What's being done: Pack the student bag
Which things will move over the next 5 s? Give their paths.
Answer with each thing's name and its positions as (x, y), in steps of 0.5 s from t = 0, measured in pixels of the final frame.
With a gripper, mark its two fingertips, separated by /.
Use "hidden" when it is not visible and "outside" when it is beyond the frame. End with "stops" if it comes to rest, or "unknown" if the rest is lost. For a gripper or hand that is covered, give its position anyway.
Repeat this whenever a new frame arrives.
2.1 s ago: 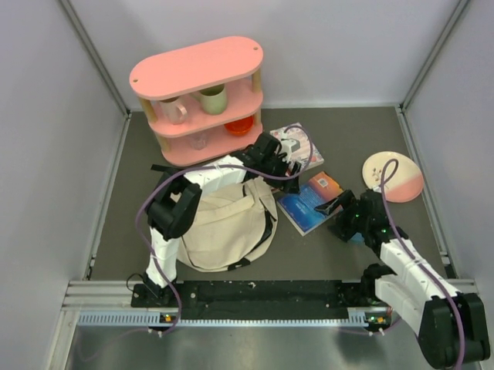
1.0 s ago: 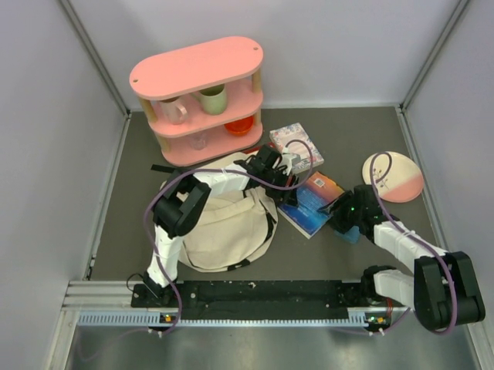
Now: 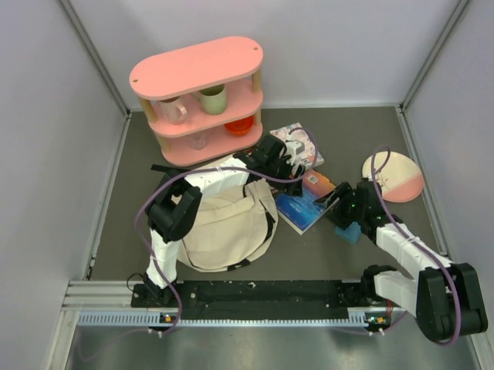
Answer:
blue and orange book: (307, 201) (308, 202) (308, 203) (309, 203) (310, 203) (310, 203) (310, 202) (303, 196) (293, 198) (284, 200) (280, 204)
robot's left gripper: (286, 186)/(301, 194) (283, 191)/(298, 199) (286, 196)/(299, 202) (287, 196)/(299, 202) (287, 197)/(298, 202) (285, 196)/(298, 202) (278, 175)/(293, 181) (276, 179)/(290, 183) (287, 177)/(296, 181) (272, 187)/(282, 188) (272, 191)/(275, 191)
robot's right gripper: (315, 202)/(326, 215) (313, 203)/(325, 217) (312, 205)/(321, 217) (315, 211)/(319, 216) (314, 209)/(319, 215) (316, 211)/(317, 211) (317, 206)/(318, 207) (314, 198)/(315, 199) (308, 195)/(308, 196) (296, 208)/(296, 208) (292, 215)/(294, 217)

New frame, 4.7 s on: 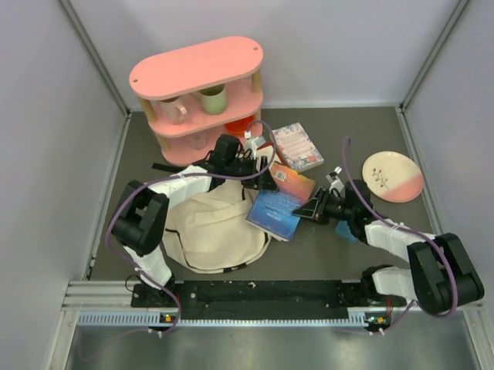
blue and orange book: (281, 202) (274, 203) (266, 190) (268, 169) (265, 168) (259, 168) (254, 167) (256, 167) (259, 165) (264, 162) (264, 158)
robot's left gripper: (270, 188)/(280, 189) (270, 192)/(274, 193) (251, 179)/(256, 177) (254, 161)/(258, 159) (251, 161)/(254, 157) (246, 164)/(249, 160) (242, 166)/(245, 162) (240, 170)/(243, 166) (242, 172)/(251, 165) (258, 168)/(260, 167) (252, 162)/(254, 159)
robot's right gripper: (292, 212)/(294, 214) (290, 212)/(297, 218) (295, 202)/(303, 211) (278, 205)/(282, 219) (269, 194)/(269, 210) (265, 186)/(265, 202) (266, 185)/(267, 195) (269, 186)/(269, 190) (273, 184)/(274, 186) (278, 186)/(280, 188) (285, 190)/(289, 198)

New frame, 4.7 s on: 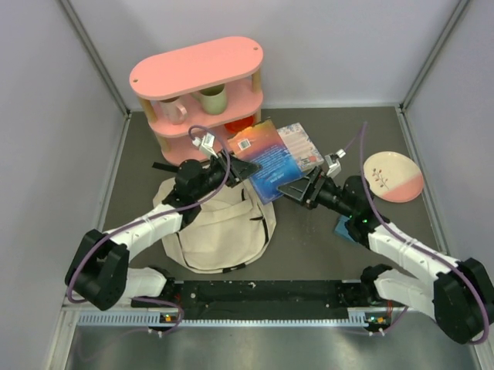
blue and orange book: (266, 161) (262, 156) (259, 151) (257, 152) (257, 154) (257, 155) (258, 157) (273, 164) (300, 176) (320, 195) (321, 200)
robot's left gripper: (257, 166)/(260, 164) (250, 157)/(252, 155) (251, 156)/(252, 153) (250, 161)/(251, 158) (250, 161)/(251, 158) (250, 162)/(251, 159) (249, 164)/(251, 161) (250, 166)/(252, 163) (236, 193)/(252, 190) (231, 229)/(252, 238) (229, 245)/(248, 258)
robot's right gripper: (278, 186)/(284, 192) (278, 193)/(281, 205) (270, 173)/(268, 186) (272, 165)/(270, 178) (278, 167)/(276, 174) (277, 168)/(276, 173) (274, 169)/(274, 172) (273, 171)/(273, 173) (289, 181)/(291, 183) (324, 202)/(328, 204) (326, 206)/(331, 208)

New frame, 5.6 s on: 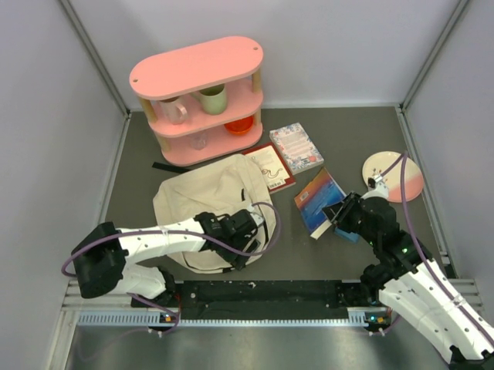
blue and orange book: (321, 203) (320, 203) (320, 204) (321, 202) (315, 204) (285, 229) (270, 221) (258, 220) (249, 216) (240, 206) (251, 195)
cream backpack: (216, 215) (216, 215) (222, 219) (230, 221) (232, 215) (232, 211) (232, 212) (232, 211) (232, 210) (232, 208) (235, 204)
robot's left gripper: (225, 252)/(242, 265) (234, 251)/(235, 252) (246, 248)/(247, 248) (248, 228)/(248, 228) (246, 190)/(246, 190) (247, 187)/(247, 187) (252, 190)/(252, 190) (251, 187)/(252, 187) (252, 187)/(252, 187) (250, 186)/(251, 186) (244, 182)/(244, 182)
robot's right gripper: (324, 208)/(329, 210) (324, 208)/(328, 210) (323, 209)/(327, 211) (331, 209)/(336, 211) (326, 215)/(329, 215) (299, 234)/(301, 236) (281, 222)/(283, 224) (270, 223)/(273, 225) (256, 218)/(259, 218) (245, 205)/(248, 206) (263, 200)/(265, 201)

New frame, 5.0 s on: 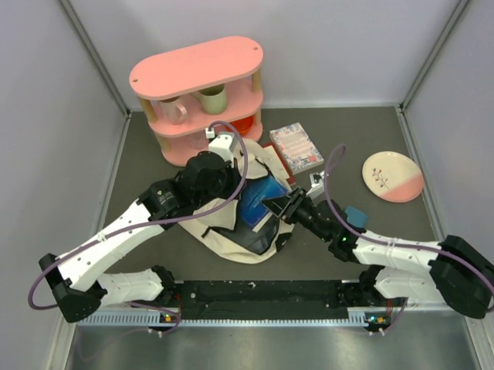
blue and orange book: (252, 195) hidden hidden (229, 202) (230, 201) (230, 201) (230, 201) hidden (225, 193) (225, 193) (219, 198)
cream backpack: (235, 204) (234, 207) (229, 206) (227, 206) (227, 206) (227, 206) (226, 205) (223, 203) (222, 203) (222, 203) (219, 208)
robot's left gripper: (244, 182)/(245, 182) (252, 186)/(253, 186) (245, 188)/(246, 188) (237, 191)/(238, 191) (240, 192)/(240, 192) (240, 192)/(240, 192) (246, 197)/(246, 197) (245, 199)/(245, 199) (234, 198)/(234, 198) (235, 199)/(235, 199) (220, 200)/(220, 200)
robot's right gripper: (263, 200)/(265, 201) (238, 198)/(241, 199) (227, 198)/(233, 202) (231, 214)/(244, 219) (234, 214)/(234, 214) (243, 215)/(250, 218) (235, 215)/(241, 218) (230, 209)/(239, 212) (263, 202)/(277, 205) (264, 219)/(276, 218) (262, 239)/(262, 239)

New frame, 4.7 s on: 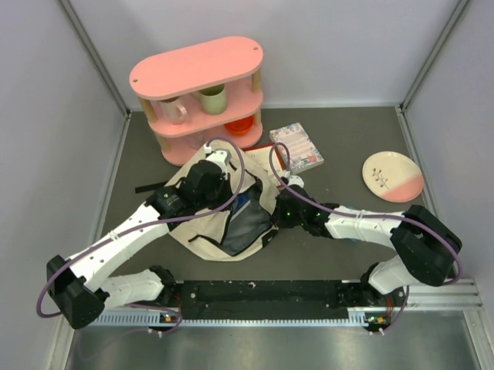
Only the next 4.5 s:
blue and orange book: (225, 193) (216, 200) hidden hidden hidden hidden hidden hidden hidden hidden
pink floral book: (296, 148) (296, 148) (296, 148) (296, 148) (296, 148) (296, 148) (296, 148) (302, 152) (311, 174) (313, 179)
robot's left gripper: (233, 199)/(234, 199) (217, 199)/(217, 199) (209, 179)/(236, 184) (257, 159)/(282, 165) (284, 150)/(305, 150) (288, 155)/(306, 150) (283, 160)/(301, 154) (289, 162)/(305, 157) (291, 184)/(309, 183) (294, 178)/(313, 179)
robot's right gripper: (270, 220)/(270, 220) (261, 240)/(269, 240) (304, 187)/(325, 195) (303, 159)/(324, 170) (307, 140)/(325, 150) (304, 142)/(320, 151) (303, 141)/(319, 150) (307, 149)/(319, 156) (315, 182)/(326, 191) (318, 181)/(332, 192)

